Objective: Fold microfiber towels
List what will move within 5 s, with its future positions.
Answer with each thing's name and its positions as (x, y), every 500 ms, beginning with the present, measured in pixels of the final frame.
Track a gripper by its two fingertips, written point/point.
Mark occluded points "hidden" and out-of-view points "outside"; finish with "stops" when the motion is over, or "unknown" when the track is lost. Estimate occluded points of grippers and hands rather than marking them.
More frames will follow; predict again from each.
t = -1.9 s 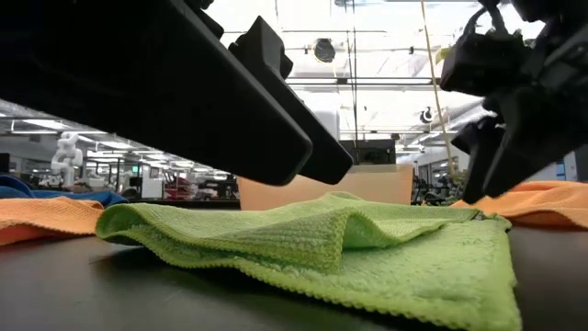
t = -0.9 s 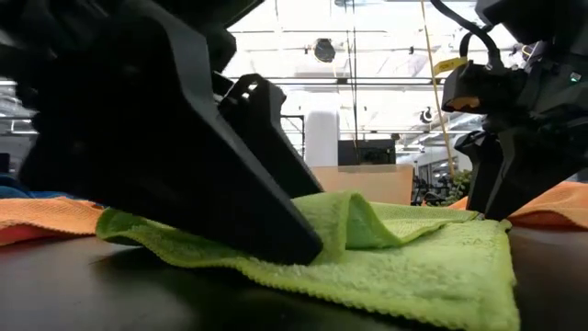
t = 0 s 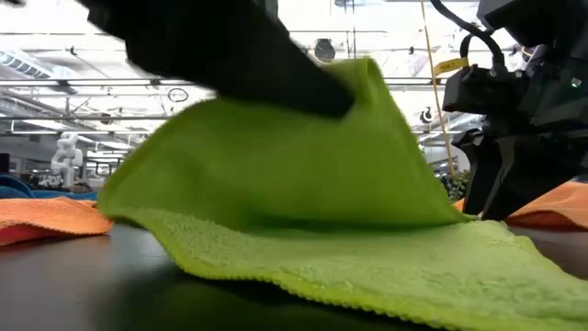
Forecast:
green microfiber towel: (338, 207) (338, 193) (341, 188) (343, 183) (346, 179) (352, 172) (361, 183) (372, 231) (377, 254) stops
left gripper: (347, 107)/(335, 97) (349, 64)/(338, 58) (358, 48)/(347, 44) (367, 32)/(355, 30) (375, 17)/(364, 17) outside (457, 11)/(441, 11) (485, 5)/(473, 17) (462, 1)/(454, 14) (424, 0)/(420, 7) outside
right gripper: (487, 221)/(469, 216) (485, 219)/(467, 210) (481, 191)/(466, 183) (476, 162)/(465, 157) (476, 150)/(468, 150) (488, 164)/(481, 162) (499, 182)/(490, 178) (506, 189)/(492, 187) (504, 188)/(490, 189) (492, 161)/(482, 161) (479, 123)/(473, 120)

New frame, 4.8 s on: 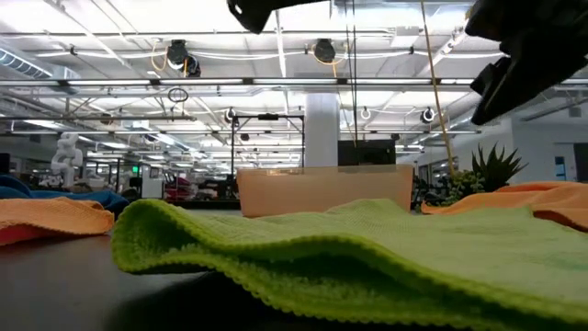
left gripper: outside outside (272, 2)/(279, 33) (273, 3)/(281, 34) (278, 7)/(283, 37) (283, 15)/(288, 44) (288, 23)/(290, 51) stops

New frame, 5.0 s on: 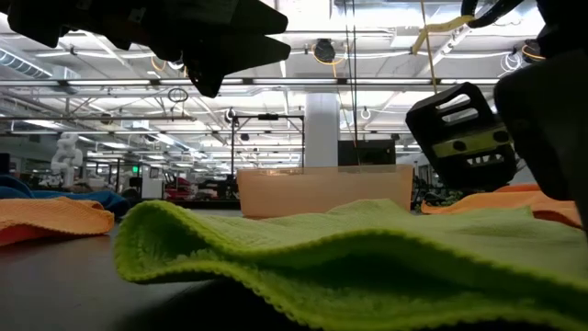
green microfiber towel: (380, 258) (375, 261) (370, 263) (369, 264) (368, 265) (410, 234) (493, 211) (513, 211) (502, 229) (487, 237) (471, 232)
left gripper: (287, 22)/(289, 51) (286, 22)/(289, 50) (285, 21)/(289, 50) (285, 21)/(288, 50) (285, 21)/(288, 50) (284, 23)/(287, 52) (282, 26)/(287, 54) (281, 29)/(285, 57) (279, 32)/(284, 60) (277, 40)/(283, 66) (271, 47)/(279, 74)
right gripper: outside outside outside outside outside outside outside outside outside (482, 207)/(469, 203) (451, 185)/(440, 181)

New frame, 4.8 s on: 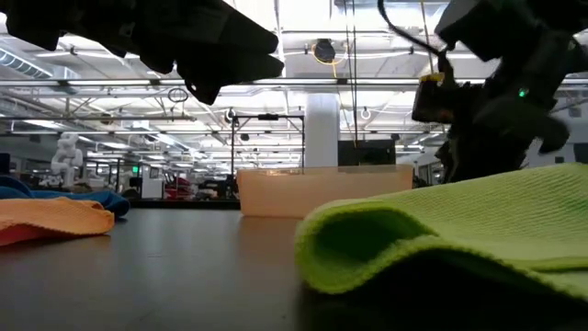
green microfiber towel: (473, 232) (469, 232) (469, 232) (469, 232) (469, 232) (469, 232) (454, 244) stops
left gripper: (277, 43)/(282, 69) (264, 52)/(274, 82) (303, 56)/(306, 87) (342, 77)/(342, 103) (378, 165)/(392, 163) (373, 203)/(382, 198) (357, 214)/(364, 209) (362, 177)/(370, 171) (361, 86)/(361, 102) (306, 18)/(307, 40) (255, 23)/(274, 33)
right gripper: (461, 202)/(447, 200) (435, 158)/(429, 154) outside outside outside outside outside outside outside outside outside

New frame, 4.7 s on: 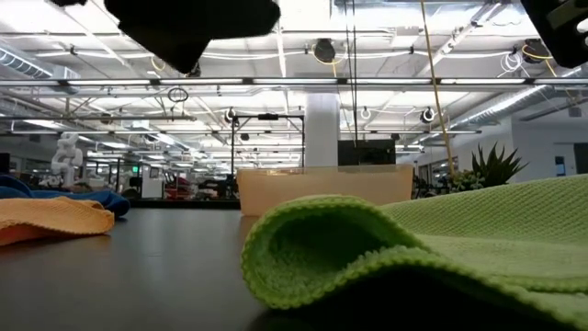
left gripper: (272, 4)/(277, 20) (243, 36)/(272, 42) (215, 69)/(267, 64) (187, 101)/(263, 86) (229, 132)/(298, 105) (271, 163)/(334, 124) (305, 195)/(352, 149) (304, 209)/(327, 181) (276, 228)/(293, 206) (247, 258)/(269, 235) (265, 245)/(300, 205)
right gripper: outside outside outside outside outside outside outside outside (459, 140)/(449, 135) (475, 201)/(461, 196) (478, 214)/(463, 209)

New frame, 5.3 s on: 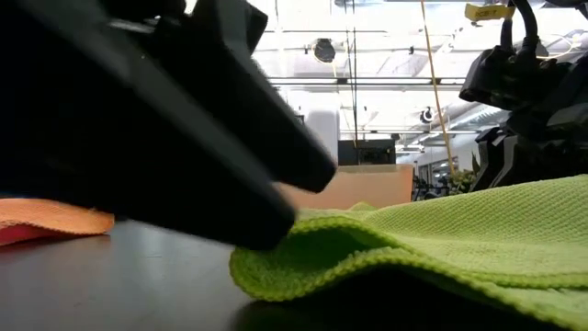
green microfiber towel: (445, 248) (450, 248) (447, 256) (429, 264) (419, 266) (419, 258) (419, 258) (419, 258) (419, 262) (419, 266) (420, 267)
left gripper: (282, 232)/(328, 178) (294, 285)/(333, 226) (280, 268)/(300, 241) (242, 282)/(274, 246) (232, 215)/(265, 192) (266, 28)/(280, 51) (175, 110)/(246, 112) (173, 124)/(249, 121) (164, 206)/(268, 152) (155, 289)/(288, 183) (187, 309)/(298, 205)
right gripper: (478, 215)/(462, 210) (478, 215)/(462, 210) (474, 215)/(459, 210) (467, 220)/(454, 214) (460, 209)/(449, 203) (451, 173)/(445, 167) outside outside outside outside outside

